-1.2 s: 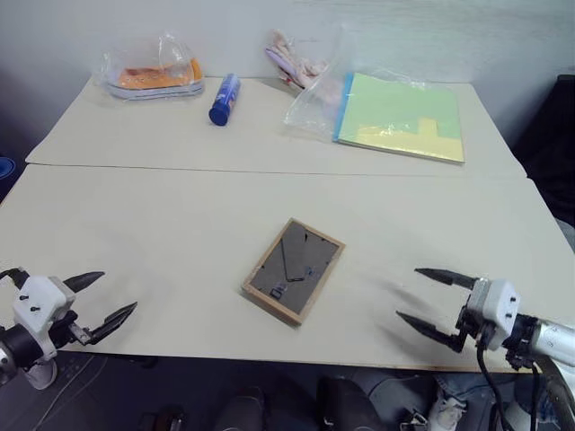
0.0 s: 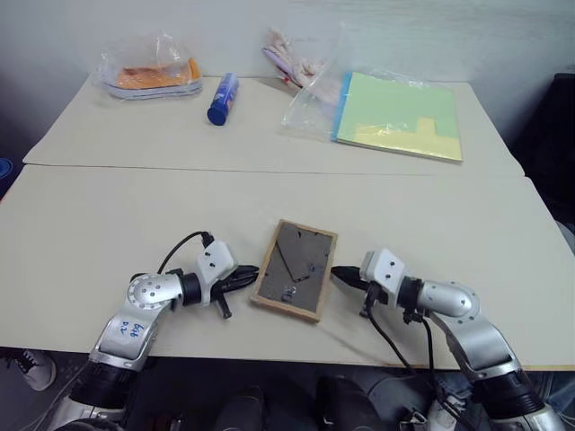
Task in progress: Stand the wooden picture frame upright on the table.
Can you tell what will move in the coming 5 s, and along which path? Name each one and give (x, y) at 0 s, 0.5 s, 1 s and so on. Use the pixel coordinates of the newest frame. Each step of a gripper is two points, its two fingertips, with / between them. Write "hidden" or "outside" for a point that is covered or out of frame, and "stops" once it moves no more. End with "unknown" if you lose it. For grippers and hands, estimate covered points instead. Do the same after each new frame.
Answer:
wooden picture frame: (295, 270) (297, 269) (299, 269) (300, 267) (304, 257) (307, 244) (299, 241) (291, 248) (297, 249) (310, 207) (317, 212)
left gripper: (260, 268)/(258, 276) (265, 277)/(267, 279) (270, 284)/(275, 281) (283, 287)/(289, 283) (288, 280)/(293, 276) (288, 269)/(293, 265) (280, 264)/(284, 260) (271, 264)/(275, 260) (263, 259)/(267, 254) (205, 231)/(211, 224) (209, 236)/(219, 251)
right gripper: (331, 268)/(331, 271) (332, 273)/(332, 276) (333, 283)/(333, 286) (332, 286)/(332, 289) (330, 257)/(325, 275) (322, 226)/(309, 263) (334, 221)/(321, 265) (350, 211)/(340, 258) (326, 225)/(319, 257) (327, 206)/(324, 225) (329, 224)/(323, 237)

